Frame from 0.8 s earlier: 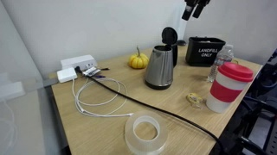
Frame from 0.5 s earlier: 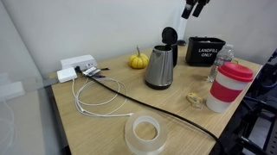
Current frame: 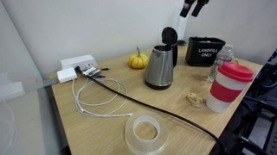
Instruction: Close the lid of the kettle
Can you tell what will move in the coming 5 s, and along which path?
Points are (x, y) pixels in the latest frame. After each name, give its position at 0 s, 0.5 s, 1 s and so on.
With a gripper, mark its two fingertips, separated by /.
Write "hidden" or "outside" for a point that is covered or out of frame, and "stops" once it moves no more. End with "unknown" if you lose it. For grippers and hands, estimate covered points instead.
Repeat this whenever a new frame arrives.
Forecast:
black kettle lid: (170, 36) (170, 36) (170, 36) (169, 36) (168, 38) (165, 43) (163, 47) stops
gripper: (193, 16)/(183, 16) (182, 21)/(176, 21) (177, 26)/(176, 26) (173, 29)/(173, 29) (168, 30)/(168, 30) (165, 41)/(164, 42) (163, 48)/(163, 48) (162, 44)/(162, 45) (161, 23)/(161, 23) (167, 25)/(167, 25) (171, 26)/(168, 29)

